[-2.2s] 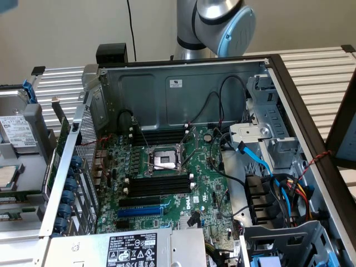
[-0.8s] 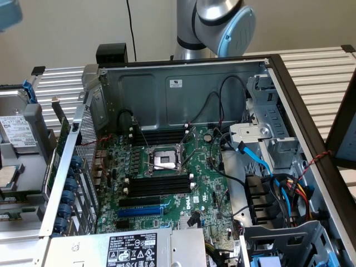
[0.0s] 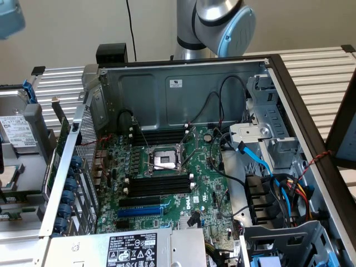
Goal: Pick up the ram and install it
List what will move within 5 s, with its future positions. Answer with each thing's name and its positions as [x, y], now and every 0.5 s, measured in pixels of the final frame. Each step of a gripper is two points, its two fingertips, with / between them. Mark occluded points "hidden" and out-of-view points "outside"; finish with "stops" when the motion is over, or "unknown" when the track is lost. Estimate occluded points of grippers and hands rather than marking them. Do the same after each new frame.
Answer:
black robot gripper: [4, 206]/[6, 202] [4, 207]/[6, 202] [3, 208]/[7, 201] [3, 210]/[7, 202] [3, 211]/[7, 202] [3, 211]/[7, 203] [4, 212]/[8, 203] [4, 213]/[8, 204] stops

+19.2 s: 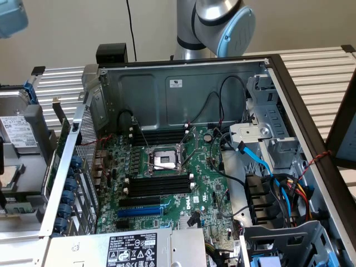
green RAM stick: [8, 209] [8, 209] [7, 209] [7, 208] [7, 208] [7, 208] [7, 206] [6, 204] [6, 202] [5, 199] [5, 195]
black robot gripper: [3, 209]/[5, 206] [3, 209]/[5, 206] [3, 209]/[5, 206] [3, 208]/[5, 205] [3, 208]/[5, 205] [3, 208]/[5, 205] [3, 206]/[4, 203] [2, 203]/[3, 200] [1, 200]/[2, 197] [0, 198]/[1, 195] outside

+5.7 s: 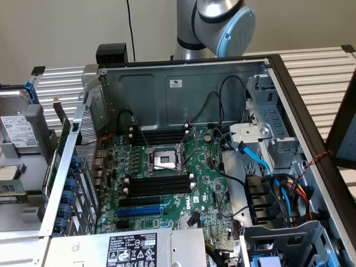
green RAM stick: [4, 188] [3, 183] [3, 178] [2, 174] [2, 169] [1, 163] [1, 157] [1, 152] hidden hidden hidden

